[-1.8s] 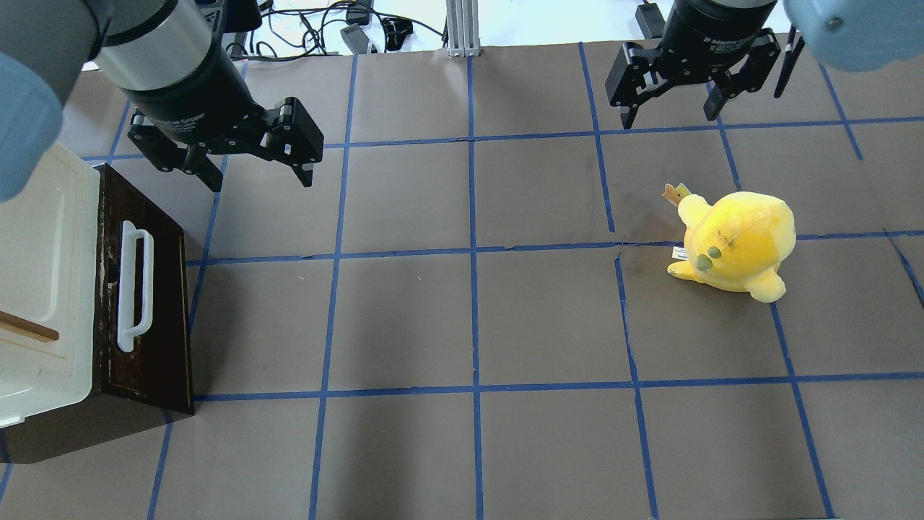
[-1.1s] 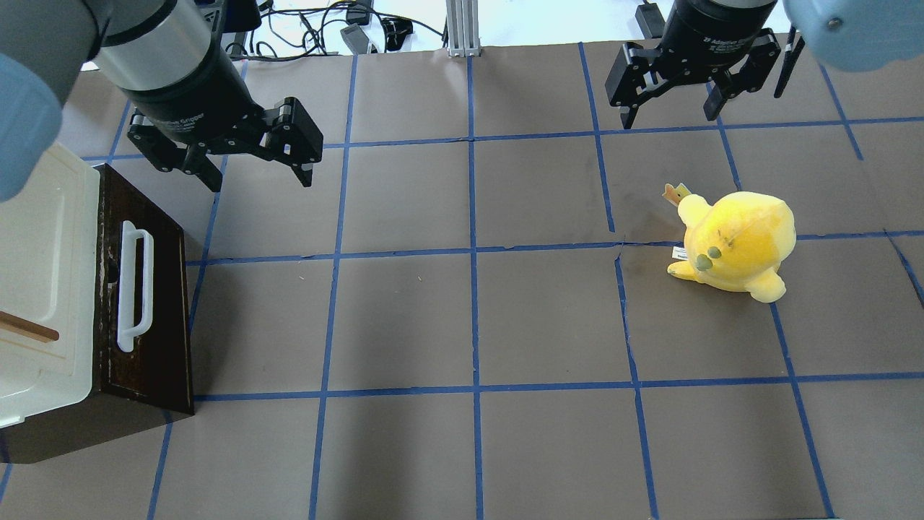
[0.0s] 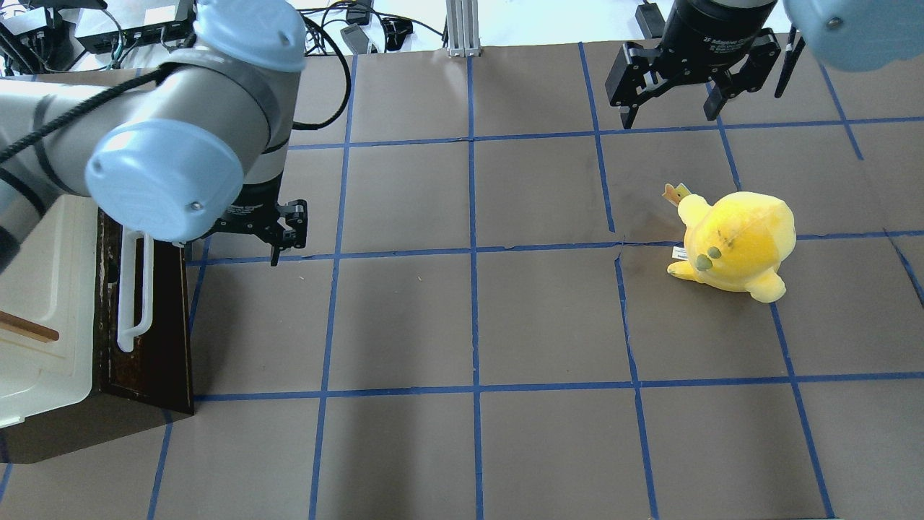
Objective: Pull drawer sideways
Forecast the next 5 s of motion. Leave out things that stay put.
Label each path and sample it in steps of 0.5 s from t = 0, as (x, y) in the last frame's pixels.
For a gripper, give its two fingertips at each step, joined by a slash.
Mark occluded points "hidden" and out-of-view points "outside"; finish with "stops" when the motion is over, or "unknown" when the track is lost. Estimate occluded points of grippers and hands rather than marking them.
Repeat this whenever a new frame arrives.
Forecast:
robot's left gripper: (194, 256)/(270, 260) (163, 262)/(227, 286) (159, 251)/(211, 285) (152, 243)/(201, 279) (133, 251)/(183, 284) (127, 258)/(172, 288) (125, 270)/(159, 293) (130, 278)/(148, 290) (134, 280)/(145, 287) (138, 279)/(149, 286) (147, 277)/(158, 284)

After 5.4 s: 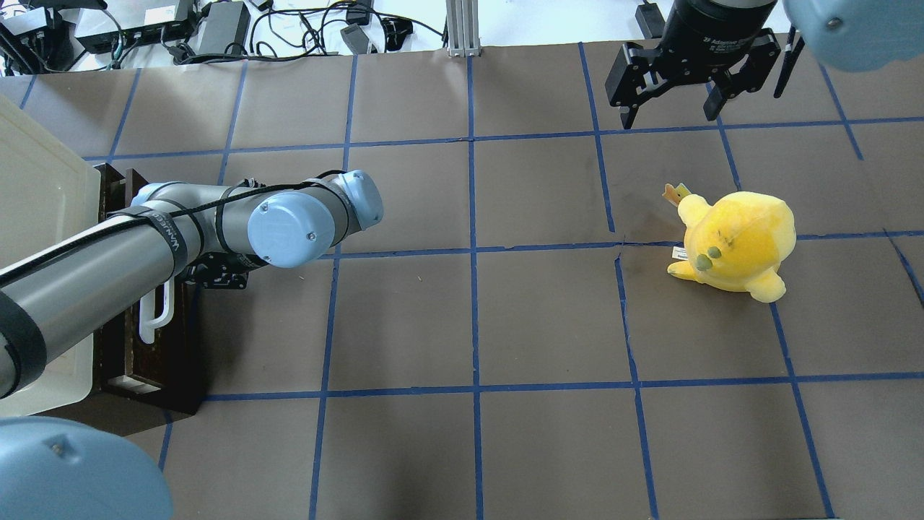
wooden drawer with white handle: (97, 292) (106, 289) (116, 286) (124, 284) (131, 283) (136, 282) (142, 280) (148, 279) (154, 279) (158, 279) (164, 280)
robot's left gripper: (155, 273)/(166, 281) (165, 269)/(176, 276) (176, 262)/(186, 270) (186, 259)/(196, 267) (192, 258)/(202, 265) (196, 255)/(206, 263) (202, 253)/(213, 261) (211, 252)/(221, 260) (218, 251)/(228, 259) (222, 250)/(231, 258) (218, 243)/(241, 262)

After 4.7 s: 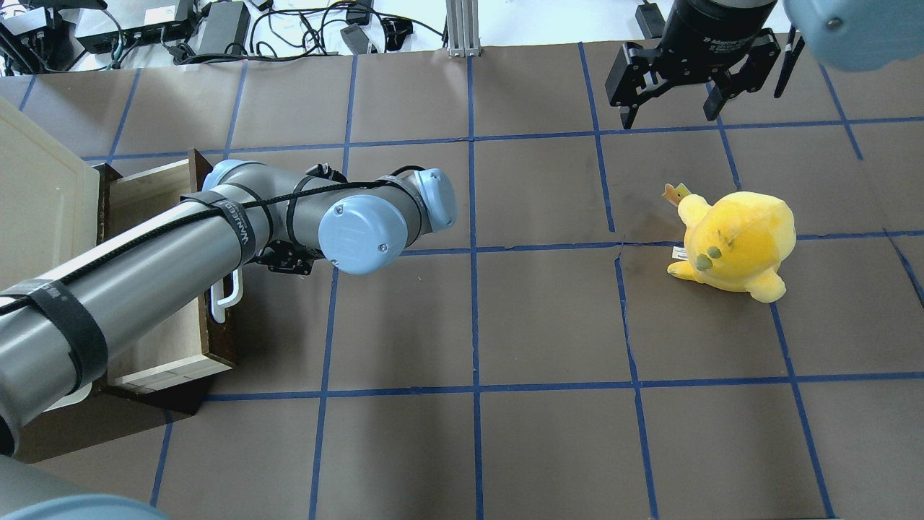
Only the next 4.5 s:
robot's left gripper: (223, 250)/(233, 258) (214, 234)/(253, 267) (218, 228)/(267, 262) (225, 186)/(288, 227) (198, 190)/(278, 228) (173, 204)/(262, 227) (176, 214)/(264, 224) (188, 211)/(274, 214) (206, 182)/(287, 180) (229, 175)/(306, 170)

